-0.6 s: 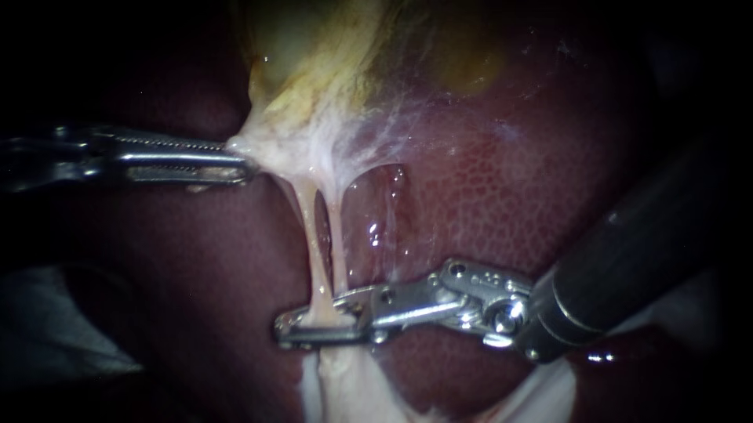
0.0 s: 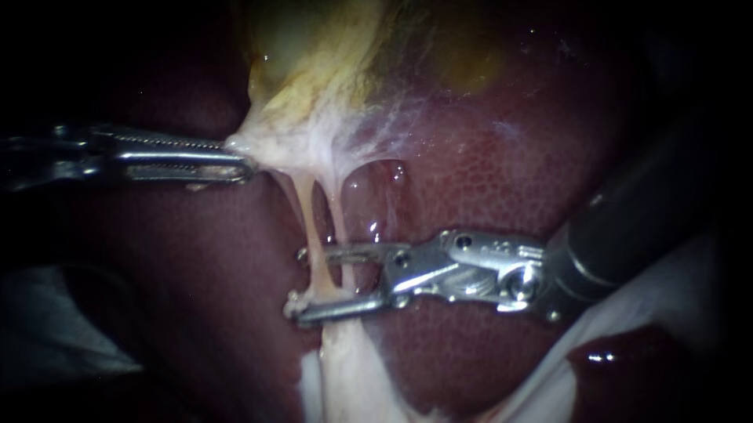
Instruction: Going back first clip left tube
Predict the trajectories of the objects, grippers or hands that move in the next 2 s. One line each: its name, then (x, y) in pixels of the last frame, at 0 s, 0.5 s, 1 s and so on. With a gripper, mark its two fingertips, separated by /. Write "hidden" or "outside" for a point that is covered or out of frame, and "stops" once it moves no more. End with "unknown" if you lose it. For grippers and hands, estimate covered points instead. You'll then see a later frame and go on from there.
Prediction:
white surgical clip: (315, 300) (315, 300) (322, 304) (330, 308) (335, 311)
gallbladder with duct and artery: (320, 127) (320, 127) (325, 129) (331, 130) (335, 132)
left gripper: (247, 152)/(251, 172) (245, 152)/(248, 172) (260, 155)/(263, 175) (275, 158)/(278, 177) (287, 161)/(291, 180)
right gripper (clip applier): (301, 255)/(291, 316) (374, 229)/(365, 302) (408, 226)/(403, 299) (442, 222)/(441, 296) (469, 220)/(472, 294)

